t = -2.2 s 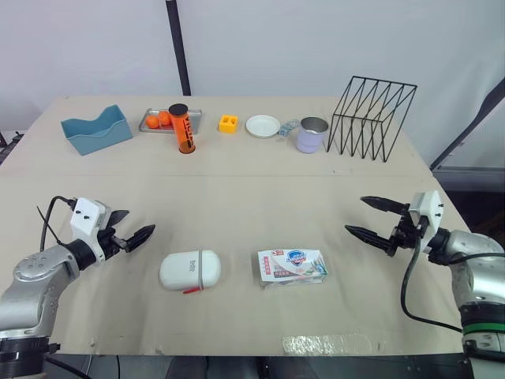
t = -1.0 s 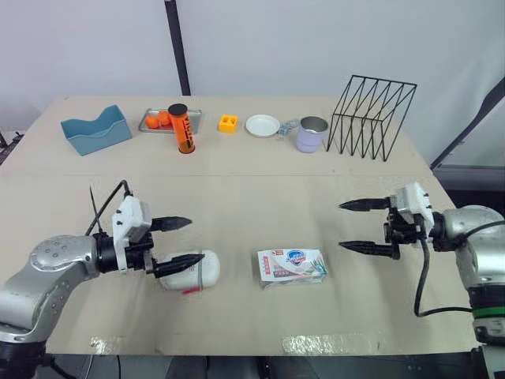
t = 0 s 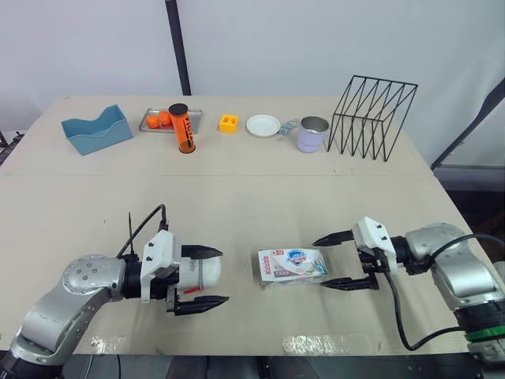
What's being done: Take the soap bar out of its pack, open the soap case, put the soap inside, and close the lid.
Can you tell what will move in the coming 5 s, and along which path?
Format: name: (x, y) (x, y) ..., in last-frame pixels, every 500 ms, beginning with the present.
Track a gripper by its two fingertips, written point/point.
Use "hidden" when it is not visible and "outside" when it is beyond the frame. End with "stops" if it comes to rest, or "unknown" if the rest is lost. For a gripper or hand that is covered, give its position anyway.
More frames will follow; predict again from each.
left gripper: (223, 253)/(230, 298) (224, 253)/(231, 298) (225, 253)/(232, 299) (226, 255)/(234, 301) (227, 257)/(235, 303) (228, 258)/(236, 305) (230, 259)/(238, 307) (231, 259)/(239, 307) (231, 259)/(239, 307) (229, 260)/(236, 306) (224, 257)/(231, 301)
right gripper: (312, 244)/(320, 284) (312, 245)/(318, 283) (312, 246)/(317, 281) (312, 247)/(318, 282) (313, 248)/(318, 281) (314, 249)/(317, 278) (318, 249)/(316, 275) (318, 249)/(316, 275) (318, 249)/(316, 275) (316, 242)/(316, 268) (316, 237)/(318, 264)

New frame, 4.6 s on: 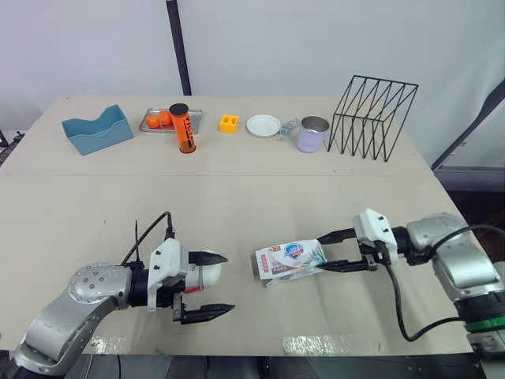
white printed soap pack: (291, 261) (293, 260) (314, 243) (336, 227) (357, 211) (362, 220) (362, 227) (357, 228) stops
left gripper: (229, 260)/(235, 306) (223, 256)/(230, 300) (223, 255)/(229, 298) (223, 253)/(228, 297) (223, 252)/(227, 295) (222, 252)/(227, 296) (223, 253)/(229, 296) (226, 253)/(231, 296) (224, 250)/(230, 293) (193, 243)/(197, 284) (169, 249)/(170, 289)
right gripper: (316, 240)/(316, 266) (316, 236)/(319, 264) (340, 224)/(337, 248) (365, 212)/(356, 233) (389, 201)/(375, 217) (391, 224)/(378, 238) (393, 238)/(381, 252) (401, 227)/(389, 253) (336, 212)/(335, 249) (279, 227)/(284, 268) (266, 229)/(270, 270)

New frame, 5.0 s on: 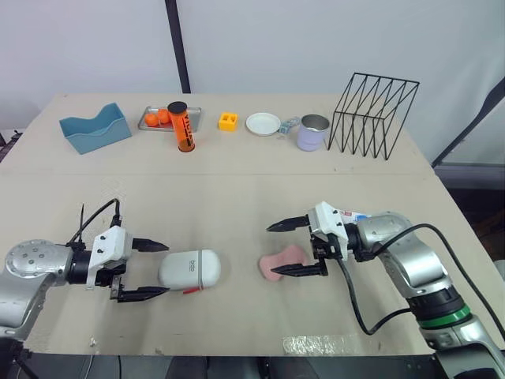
white soap case body: (181, 271) (179, 272) (179, 272) (179, 272) (179, 272) (179, 272) (181, 268) (206, 247) (218, 245) (225, 246) (226, 246)
white soap case lid: (211, 268) (209, 268) (209, 268) (209, 268) (209, 268) (209, 268) (211, 265) (236, 244) (248, 242) (254, 244) (255, 244)
left gripper: (169, 249)/(170, 289) (174, 253)/(171, 294) (177, 254)/(175, 294) (178, 254)/(177, 294) (179, 254)/(178, 294) (180, 255)/(179, 293) (180, 252)/(180, 288) (202, 230)/(206, 268) (215, 227)/(218, 265) (222, 228)/(224, 266) (223, 228)/(225, 266)
right gripper: (266, 229)/(270, 270) (260, 228)/(263, 268) (263, 230)/(265, 271) (264, 231)/(266, 272) (264, 231)/(267, 272) (264, 231)/(267, 272) (264, 231)/(267, 272) (264, 237)/(258, 258) (257, 239)/(251, 249) (251, 241)/(246, 244) (251, 242)/(246, 244)

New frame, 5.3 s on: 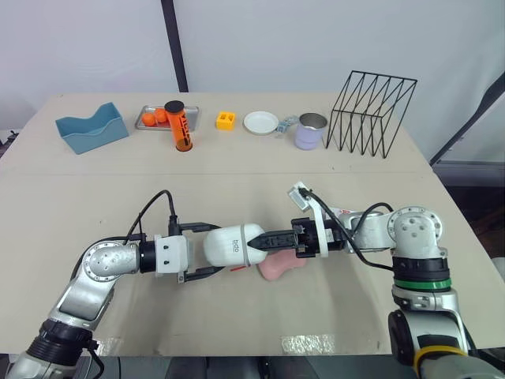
white soap case lid: (256, 244) (258, 244) (263, 244) (269, 245) (335, 236) (363, 256) (346, 254) (335, 249) (328, 249) stops
grey slotted soap tray: hidden hidden hidden (236, 246) (235, 245) (235, 245) (235, 245) (235, 245) (235, 245) (233, 247) (225, 254)
left gripper: (223, 228)/(226, 266) (225, 228)/(227, 267) (225, 228)/(228, 267) (225, 228)/(228, 267) (222, 229)/(228, 266) (222, 229)/(228, 266) (222, 229)/(228, 266) (222, 229)/(228, 266) (222, 229)/(228, 266) (220, 230)/(226, 268) (212, 236)/(217, 274)
right gripper: (252, 242)/(247, 244) (254, 243)/(249, 244) (259, 244)/(255, 245) (266, 245)/(262, 246) (335, 229)/(328, 241) (363, 243)/(359, 268) (345, 242)/(341, 265) (333, 237)/(329, 260) (322, 228)/(318, 259) (304, 214)/(305, 251) (288, 230)/(298, 276)

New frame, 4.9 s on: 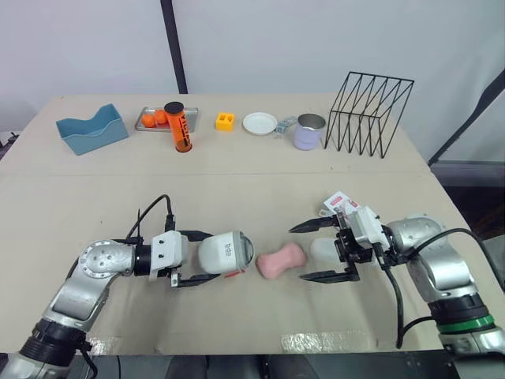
white soap case body: (224, 253) (206, 255) (197, 257) (191, 257) (190, 251) (191, 247) (174, 252) (168, 256) stops
grey slotted soap tray: (228, 253) (211, 256) (202, 257) (198, 258) (208, 255) (228, 254) (226, 258) stops
left gripper: (215, 236)/(221, 274) (200, 237)/(200, 275) (193, 238)/(188, 275) (187, 238)/(180, 275) (187, 234)/(179, 269) (188, 230)/(181, 264) (172, 235)/(165, 269) (167, 238)/(160, 274) (166, 238)/(158, 276) (171, 232)/(163, 271) (196, 241)/(190, 285)
right gripper: (289, 231)/(299, 276) (285, 230)/(294, 275) (309, 228)/(315, 272) (323, 226)/(326, 268) (321, 223)/(323, 265) (319, 223)/(322, 265) (319, 223)/(322, 265) (320, 224)/(322, 266) (320, 225)/(323, 267) (313, 226)/(320, 268) (295, 230)/(307, 272)

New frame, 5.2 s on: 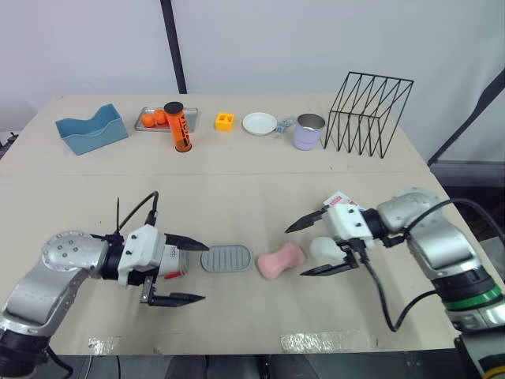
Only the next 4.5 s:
pink soap bar: (282, 262) (282, 262) (282, 262) (282, 261) (281, 257) (238, 228) (230, 241) (224, 253) stops
left gripper: (210, 249)/(206, 297) (224, 255)/(220, 305) (228, 260)/(225, 311) (230, 262)/(227, 313) (228, 263)/(226, 313) (205, 231)/(208, 274) (196, 231)/(198, 273) stops
right gripper: (285, 232)/(300, 274) (272, 239)/(289, 277) (268, 242)/(287, 277) (268, 246)/(285, 275) (271, 249)/(282, 267) (232, 219)/(235, 240) (226, 232)/(226, 252) (222, 244)/(220, 265) stops

